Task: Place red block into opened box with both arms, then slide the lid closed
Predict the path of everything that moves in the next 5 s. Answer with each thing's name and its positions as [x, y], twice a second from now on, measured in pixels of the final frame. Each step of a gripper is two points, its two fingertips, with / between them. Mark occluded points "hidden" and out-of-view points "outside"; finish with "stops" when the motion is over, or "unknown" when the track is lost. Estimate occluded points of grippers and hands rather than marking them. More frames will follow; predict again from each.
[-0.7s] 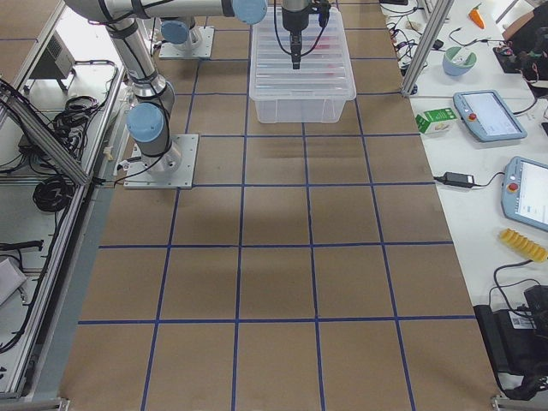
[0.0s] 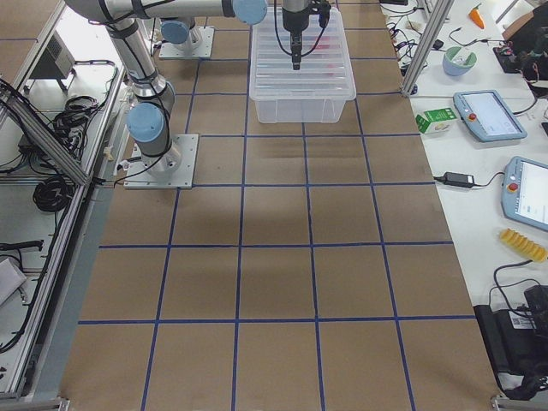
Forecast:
clear plastic box lid: [302, 52] [302, 52] [302, 55] [303, 62] [303, 69] [303, 74] [304, 79] [304, 84] stops
black robot gripper: [296, 70]/[296, 67] [304, 90]/[304, 87] [309, 107]/[309, 103] [310, 119]/[310, 115] [311, 130]/[311, 127] [312, 133]/[312, 130] [313, 134]/[313, 131] [314, 136]/[314, 132] [306, 106]/[306, 102] [296, 70]/[296, 67] [295, 68]/[295, 65]

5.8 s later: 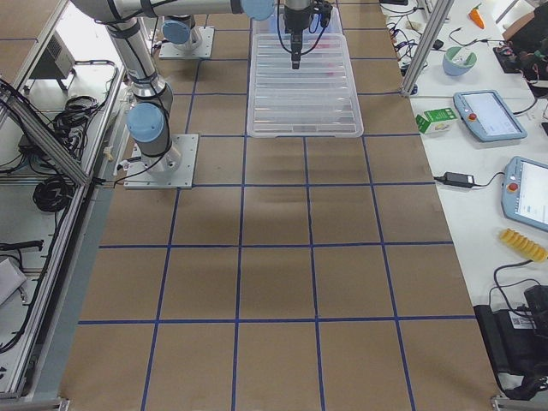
clear plastic box lid: [304, 85] [304, 85] [304, 85] [304, 85] [304, 85] [304, 85] [304, 83] [304, 74] [303, 59] [302, 51] [302, 51]
black robot gripper: [295, 69]/[295, 66] [299, 73]/[299, 70] [302, 77]/[302, 74] [309, 107]/[309, 103] [309, 131]/[309, 127] [309, 154]/[309, 150] [309, 161]/[309, 158] [309, 149]/[309, 145] [307, 129]/[307, 126] [305, 110]/[305, 107] [303, 88]/[303, 85]

